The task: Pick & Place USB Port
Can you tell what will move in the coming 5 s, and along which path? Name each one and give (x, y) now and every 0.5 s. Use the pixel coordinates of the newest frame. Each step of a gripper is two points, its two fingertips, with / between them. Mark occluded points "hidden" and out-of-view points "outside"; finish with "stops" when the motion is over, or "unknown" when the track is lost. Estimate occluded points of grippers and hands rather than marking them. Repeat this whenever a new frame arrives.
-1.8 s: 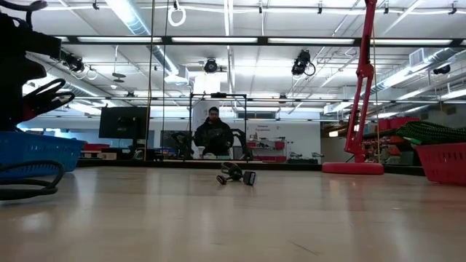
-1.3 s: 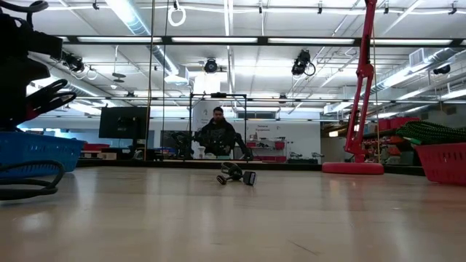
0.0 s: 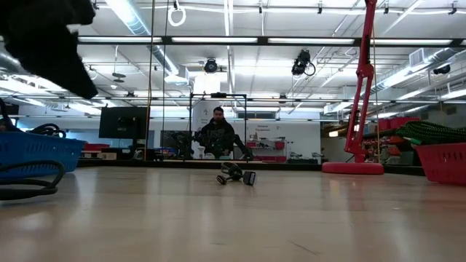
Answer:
black braided cable bundle: (16, 182) (16, 182) (16, 182) (15, 184) (13, 186) (17, 190) (22, 193) (30, 191) (42, 187) (54, 182) (84, 92)
robot's left gripper: (90, 98)/(95, 95) (51, 123)/(39, 109) outside (13, 177)/outside (20, 202)/outside (30, 189)/(30, 189) (91, 49)/(91, 49) outside outside outside (50, 110)/(46, 110)

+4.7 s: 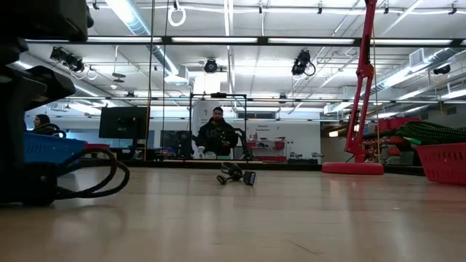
black braided cable bundle: (58, 180) (72, 68) (52, 56) (49, 99) (47, 112) (46, 121) (46, 127) stops
robot's left gripper: (13, 198)/(7, 200) (62, 63)/(60, 63) (50, 63)/(51, 63) (60, 96)/(62, 96) (46, 117)/(48, 117) (51, 118)/(57, 118) (83, 96)/(91, 94) (161, 86)/(167, 81) (201, 106)/(208, 100) (214, 156)/(226, 148) (212, 162)/(230, 153)

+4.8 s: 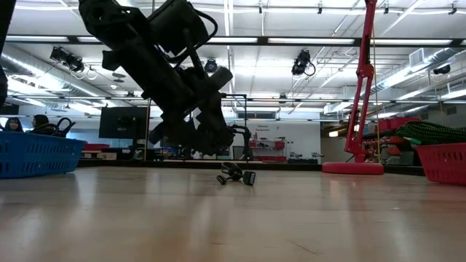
black cable with large plugs: (235, 174) (236, 174) (234, 171) (197, 160) (107, 109) (43, 86) (35, 104) (41, 115) (54, 117) (59, 119) (62, 119)
robot's left gripper: (213, 154)/(231, 144) (215, 168)/(233, 160) (223, 181)/(239, 174) (239, 176)/(240, 175) (171, 112)/(171, 112) (88, 80)/(89, 80) (60, 94)/(60, 94) (56, 99)/(59, 100) (60, 98)/(63, 99) (60, 96)/(70, 99) (64, 93)/(78, 98)

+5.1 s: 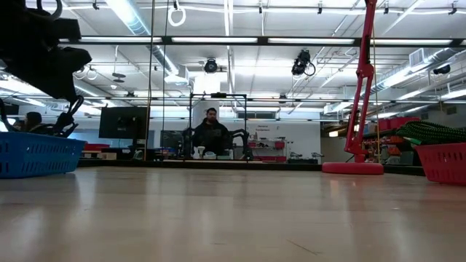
robot's left gripper: (62, 94)/(76, 99) (55, 98)/(69, 103) (78, 72)/(89, 72) (82, 99)/(93, 102) (83, 99)/(95, 102) (113, 66)/(124, 66) (135, 57)/(147, 57) (158, 70)/(168, 76) (190, 98)/(197, 99) (166, 103)/(166, 97) (161, 94)/(161, 88)
robot's right gripper: outside outside outside outside outside outside (274, 38)/(280, 36) (208, 65)/(211, 68) (218, 82)/(219, 85) (292, 69)/(291, 74) (327, 81)/(324, 86)

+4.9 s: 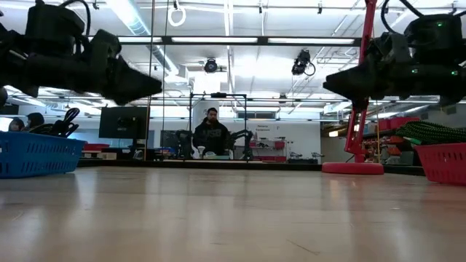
robot's left gripper: (164, 89)/(163, 83) (144, 106)/(143, 101) (129, 98)/(128, 94) (120, 82)/(119, 77) (121, 82)/(120, 76) (120, 83)/(121, 75) (120, 83)/(121, 75) (131, 75)/(131, 64) stops
robot's right gripper: (325, 77)/(323, 83) (332, 82)/(329, 87) (343, 71)/(339, 76) (356, 64)/(351, 70) (369, 63)/(365, 69) (364, 72)/(362, 79) (360, 72)/(357, 79) (362, 61)/(358, 69) (368, 56)/(363, 64) stops

